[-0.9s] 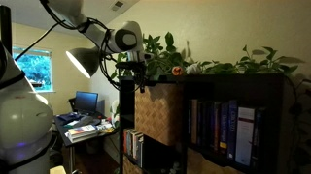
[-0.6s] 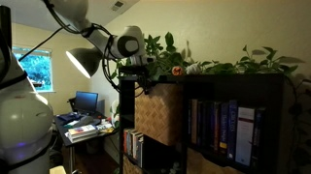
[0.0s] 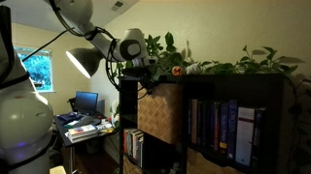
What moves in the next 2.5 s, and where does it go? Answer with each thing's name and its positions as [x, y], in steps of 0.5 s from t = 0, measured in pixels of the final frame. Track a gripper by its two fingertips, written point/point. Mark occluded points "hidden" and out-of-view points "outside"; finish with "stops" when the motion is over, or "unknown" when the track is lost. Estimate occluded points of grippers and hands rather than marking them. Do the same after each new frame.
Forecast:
gripper: [150, 94]/[150, 94] [155, 94]/[154, 94] [156, 94]/[156, 94] [157, 94]/[154, 93] [155, 93]/[147, 91] [151, 90]/[139, 88]

